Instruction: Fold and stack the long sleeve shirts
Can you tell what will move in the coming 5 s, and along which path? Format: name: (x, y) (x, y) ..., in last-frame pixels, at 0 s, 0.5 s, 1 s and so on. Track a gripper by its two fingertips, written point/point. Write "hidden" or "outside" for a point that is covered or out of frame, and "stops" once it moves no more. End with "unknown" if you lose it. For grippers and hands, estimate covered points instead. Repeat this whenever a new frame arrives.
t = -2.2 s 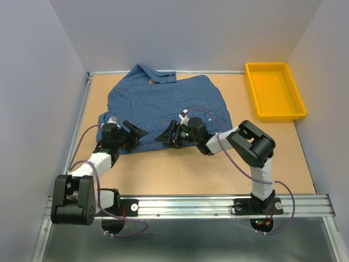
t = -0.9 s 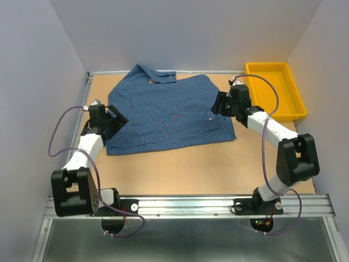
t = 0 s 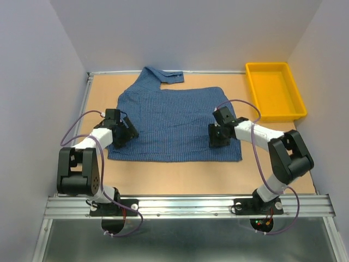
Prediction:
blue checked long sleeve shirt: (172, 122) (178, 135) stops
robot's left gripper: (125, 145)/(138, 136) (126, 152)/(138, 143) (119, 99)/(134, 96) (128, 90)/(141, 89) (134, 100)/(145, 99) (137, 99)/(146, 98) (130, 99)/(139, 96) (133, 99)/(140, 96) (132, 99)/(134, 98) (131, 99)/(138, 95) (134, 100)/(140, 96)
robot's right gripper: (211, 147)/(219, 147) (218, 160)/(229, 160) (228, 109)/(238, 112) (227, 102)/(236, 104) (223, 98)/(231, 99) (224, 100)/(228, 100) stops

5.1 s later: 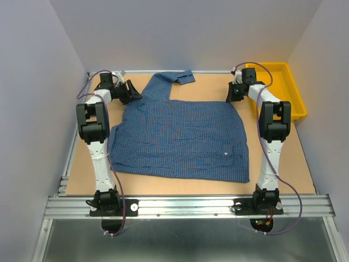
blue checked long sleeve shirt: (178, 135) (178, 135) (178, 134) (177, 130) (176, 134) (175, 138) (174, 140) stops
robot's left gripper: (136, 101)/(142, 97) (138, 101)/(139, 100) (136, 98)/(136, 98) (133, 92)/(133, 92) (130, 102)/(130, 102) (128, 116)/(128, 116) (126, 121)/(126, 121) (122, 130)/(127, 127) (115, 128)/(125, 123) (123, 131)/(130, 125) (126, 119)/(131, 114)
robot's right gripper: (226, 101)/(226, 101) (226, 101)/(226, 101) (228, 101)/(228, 101) (230, 92)/(230, 92) (231, 108)/(231, 108) (234, 118)/(234, 118) (236, 128)/(236, 128) (234, 135)/(234, 135) (227, 134)/(236, 138) (214, 128)/(223, 131) (213, 139)/(222, 142)

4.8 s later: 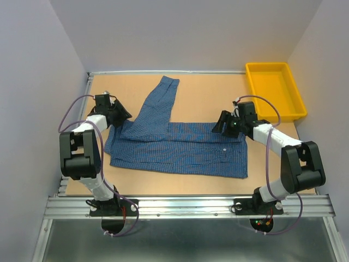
robot's left gripper: (125, 121)/(131, 116) (126, 118)/(132, 113) (121, 109)/(129, 102) (118, 110)/(127, 104) (122, 114)/(130, 108) (122, 117)/(131, 111) (120, 119)/(128, 113) (110, 138)/(118, 129) (114, 107)/(125, 102) (134, 102)/(143, 100) (136, 104)/(145, 103)
robot's right gripper: (212, 131)/(221, 134) (213, 139)/(223, 142) (216, 136)/(225, 139) (220, 124)/(229, 127) (217, 139)/(225, 142) (214, 147)/(221, 150) (214, 148)/(222, 150) (216, 132)/(224, 134) (216, 132)/(225, 133) (216, 129)/(227, 130) (215, 129)/(226, 130)

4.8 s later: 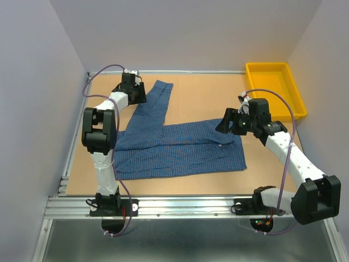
blue checked long sleeve shirt: (170, 144) (170, 144) (170, 144) (171, 147) (173, 150) (173, 150) (173, 150) (173, 149) stops
robot's left gripper: (136, 102)/(145, 100) (138, 104)/(144, 103) (144, 105)/(144, 105) (163, 111)/(163, 111) (174, 163)/(183, 168) (145, 132)/(158, 130) (120, 135)/(129, 129) (117, 131)/(123, 124) (107, 125)/(117, 116) (110, 130)/(122, 124) (111, 132)/(123, 126)
robot's right gripper: (216, 129)/(227, 130) (215, 129)/(226, 130) (215, 129)/(226, 130) (215, 125)/(226, 125) (213, 126)/(224, 127) (212, 124)/(223, 127) (209, 121)/(217, 124) (218, 114)/(224, 118) (207, 110)/(217, 112) (168, 126)/(177, 120) (155, 134)/(161, 128)

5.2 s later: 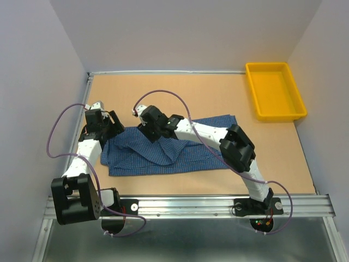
robot's left gripper: (111, 133)/(123, 127) (110, 133)/(123, 127) (110, 133)/(123, 127) (110, 133)/(123, 127) (110, 133)/(123, 127) (113, 133)/(124, 126) (116, 132)/(127, 125) (113, 132)/(122, 123) (108, 113)/(117, 105) (100, 103)/(113, 96) (100, 119)/(115, 112)
robot's right gripper: (150, 135)/(155, 130) (156, 132)/(159, 129) (157, 131)/(158, 130) (167, 135)/(167, 135) (201, 166)/(201, 166) (206, 168)/(216, 166) (213, 129)/(221, 131) (210, 121)/(216, 123) (206, 113)/(215, 114) (190, 156)/(198, 148) (195, 195)/(201, 186)

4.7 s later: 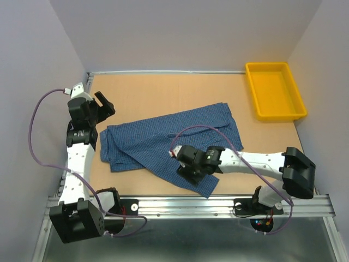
robot's left gripper: (98, 111)/(112, 104) (102, 123)/(117, 117) (102, 122)/(117, 116) (107, 120)/(121, 116) (112, 121)/(126, 117) (108, 123)/(122, 118) (111, 125)/(125, 121) (122, 136)/(134, 131) (119, 137)/(132, 132) stops
robot's right gripper: (192, 181)/(198, 172) (195, 193)/(201, 186) (200, 189)/(200, 189) (176, 189)/(176, 189) (155, 200)/(155, 200) (153, 207)/(153, 207) (158, 145)/(158, 145) (183, 125)/(183, 125) (194, 129)/(194, 129) (210, 126)/(216, 127) (187, 134)/(197, 132)

